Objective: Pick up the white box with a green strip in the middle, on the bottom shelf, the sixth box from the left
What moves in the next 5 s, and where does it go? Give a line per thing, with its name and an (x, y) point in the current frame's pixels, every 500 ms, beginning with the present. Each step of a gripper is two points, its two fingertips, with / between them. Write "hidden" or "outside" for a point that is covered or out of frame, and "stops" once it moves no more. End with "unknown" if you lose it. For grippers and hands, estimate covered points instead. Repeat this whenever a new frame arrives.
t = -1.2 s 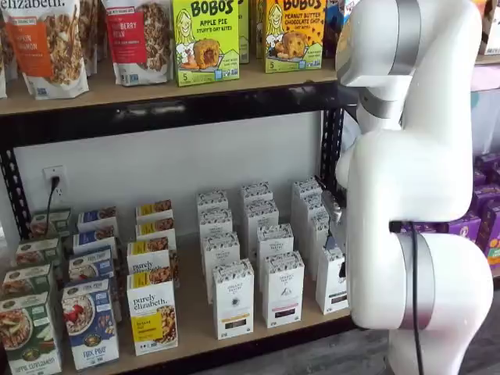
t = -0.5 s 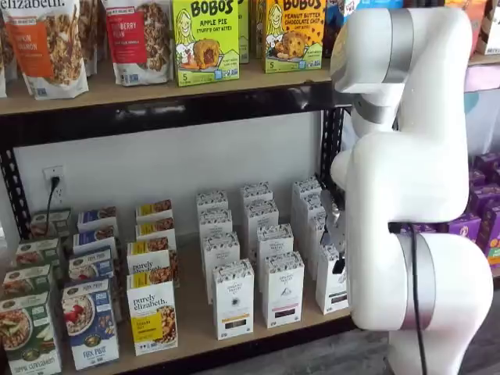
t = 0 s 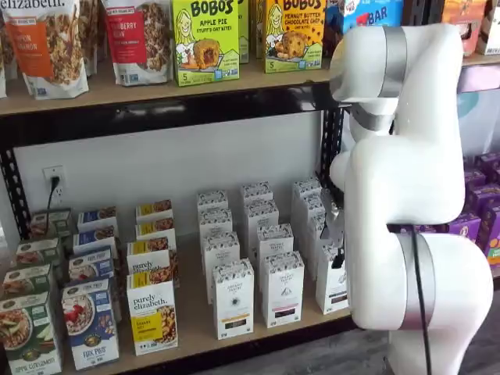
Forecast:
white box with green strip: (336, 279) (336, 279) (336, 279) (336, 279) (336, 279) (335, 277) (336, 280) (339, 289) (341, 296) (341, 302) (342, 286)
gripper: (334, 266)/(323, 240) (333, 266)/(322, 240) (337, 269)/(326, 246) (336, 275)/(325, 251) (334, 272)/(326, 255) (335, 271)/(327, 255) (335, 271)/(328, 258) (338, 278)/(331, 265) (339, 287)/(331, 273) (342, 288)/(334, 273) (349, 270)/(339, 255)

